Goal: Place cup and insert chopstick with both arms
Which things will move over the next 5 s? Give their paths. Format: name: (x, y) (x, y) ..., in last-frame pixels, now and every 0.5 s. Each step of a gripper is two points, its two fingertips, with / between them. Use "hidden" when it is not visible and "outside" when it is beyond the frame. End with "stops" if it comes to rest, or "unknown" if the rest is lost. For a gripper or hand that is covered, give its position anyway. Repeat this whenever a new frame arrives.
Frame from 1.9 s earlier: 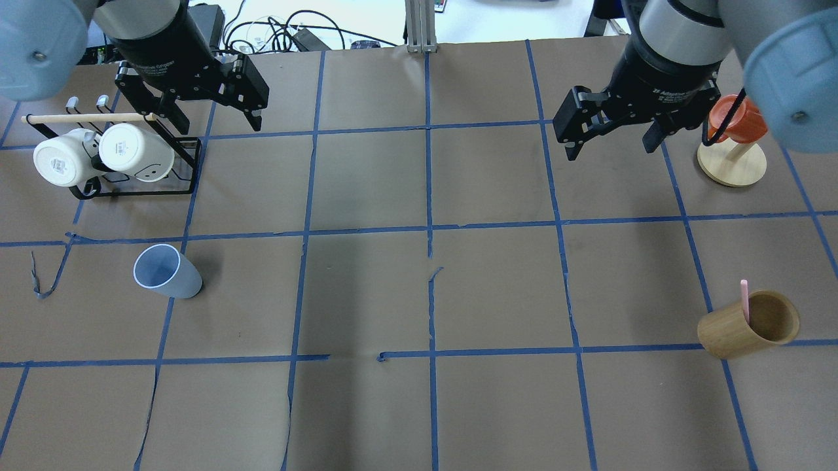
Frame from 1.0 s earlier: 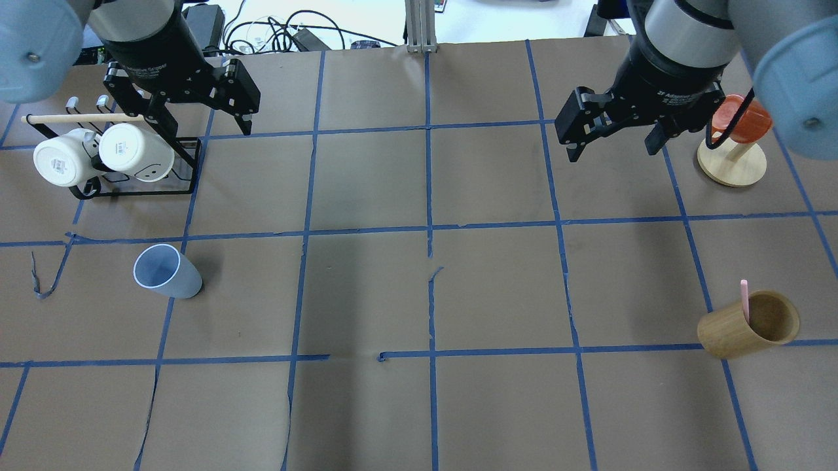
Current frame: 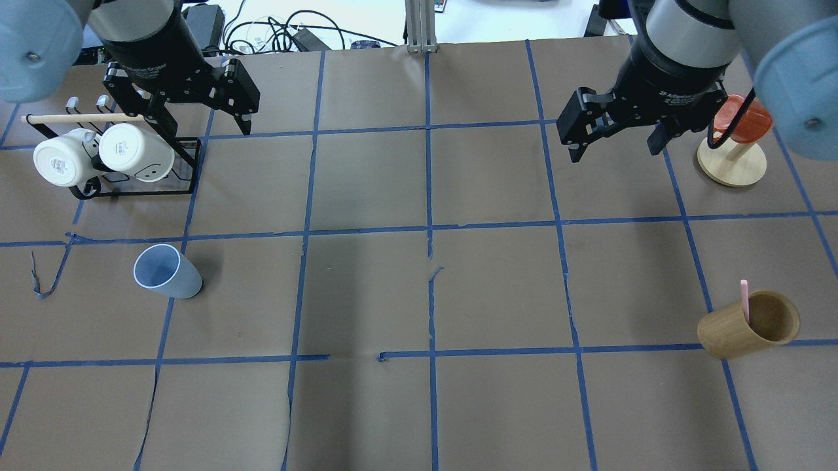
robot's left gripper: (177, 132)/(245, 130) (177, 132)/(245, 130) (178, 133)/(246, 131) (186, 155)/(251, 153) (198, 186)/(261, 185) (202, 198)/(265, 197) (204, 201)/(266, 200) (207, 208)/(269, 207) (209, 210)/(270, 209) (211, 215)/(272, 214) (214, 218)/(275, 218)
robot's right gripper: (575, 156)/(647, 149) (576, 156)/(648, 150) (577, 160)/(649, 154) (597, 166)/(669, 161) (651, 181)/(713, 165) (724, 218)/(772, 201) (729, 253)/(776, 237) (723, 264)/(774, 249) (716, 271)/(769, 257) (709, 286)/(758, 272) (729, 299)/(775, 286)

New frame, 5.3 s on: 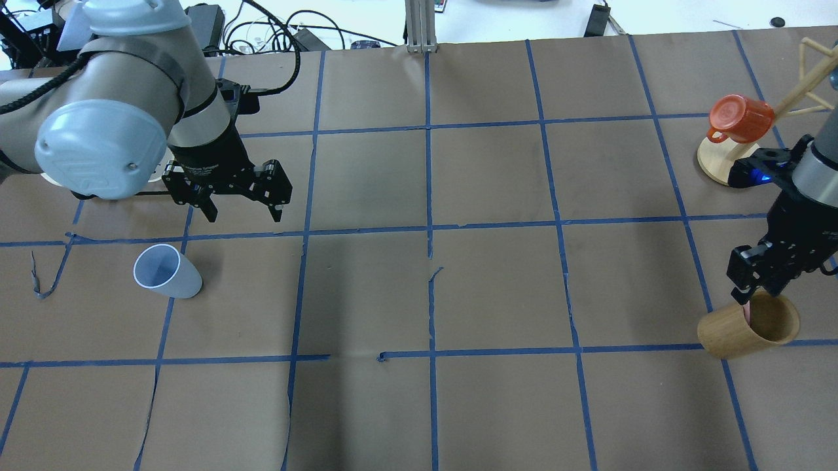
light blue cup: (168, 271) (168, 271) (168, 271) (168, 271) (168, 271) (168, 271) (168, 271) (166, 272) (167, 264) (210, 230) (306, 172)
pink chopstick: (746, 311) (747, 311) (747, 311) (745, 311) (743, 310) (755, 304) (783, 289) (773, 225) (685, 166) (610, 137) (569, 137)
robot's left gripper: (216, 218)/(276, 217) (206, 204)/(263, 205) (189, 197)/(244, 199) (186, 202)/(240, 204) (164, 237)/(216, 238) (157, 264)/(208, 266) (142, 280)/(193, 281) (154, 275)/(188, 277) (174, 266)/(176, 266) (232, 212)/(234, 211) (330, 153)/(333, 152)
robot's right gripper: (735, 298)/(773, 289) (732, 289)/(754, 284) (735, 288)/(753, 284) (743, 287)/(753, 284) (756, 281)/(761, 280) (776, 276)/(781, 275) (811, 248)/(817, 246) (820, 184)/(826, 183) (703, 114)/(709, 113) (588, 96)/(595, 95) (575, 104)/(581, 104)

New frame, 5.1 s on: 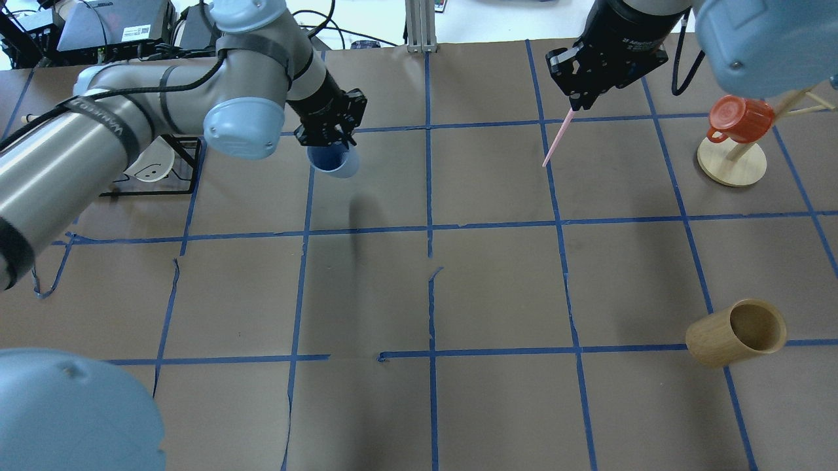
light blue cup: (334, 156) (386, 151) (416, 153) (427, 151) stops
pink chopstick: (558, 137) (583, 136) (599, 135) (599, 136) (589, 130) (557, 117) (493, 100) (452, 100) (440, 113) (439, 124) (438, 130)
robot's left gripper: (355, 140)/(357, 139) (417, 133)/(419, 131) (431, 141)/(433, 139) (430, 146)/(445, 133) (426, 125)/(456, 100) (409, 94)/(442, 71) (313, 101)/(356, 89) (240, 158)/(299, 157) (208, 148)/(271, 151) (206, 140)/(268, 142) (207, 140)/(270, 142)
robot's right gripper: (576, 105)/(583, 104) (606, 102)/(612, 101) (625, 100)/(631, 99) (619, 103)/(626, 102) (613, 98)/(620, 97) (574, 85)/(581, 84) (508, 69)/(514, 69) (458, 70)/(464, 70) (450, 89)/(456, 89) (450, 99)/(455, 99) (449, 104)/(454, 104)

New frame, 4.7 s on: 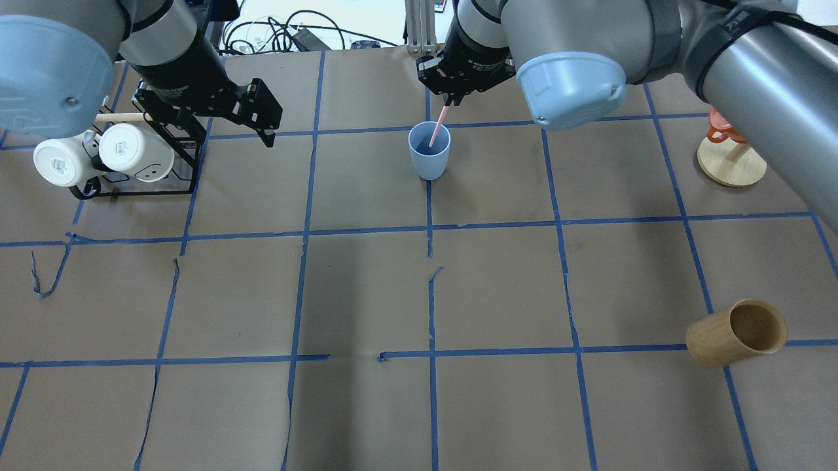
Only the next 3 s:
pink chopstick: (439, 124) (438, 133) (437, 139) (438, 150) stops
robot's right gripper: (450, 100)/(455, 100) (449, 108)/(454, 107) (449, 112)/(454, 111) (432, 114)/(460, 108) (492, 108)/(550, 102) (591, 118)/(660, 114) (613, 141)/(686, 134)

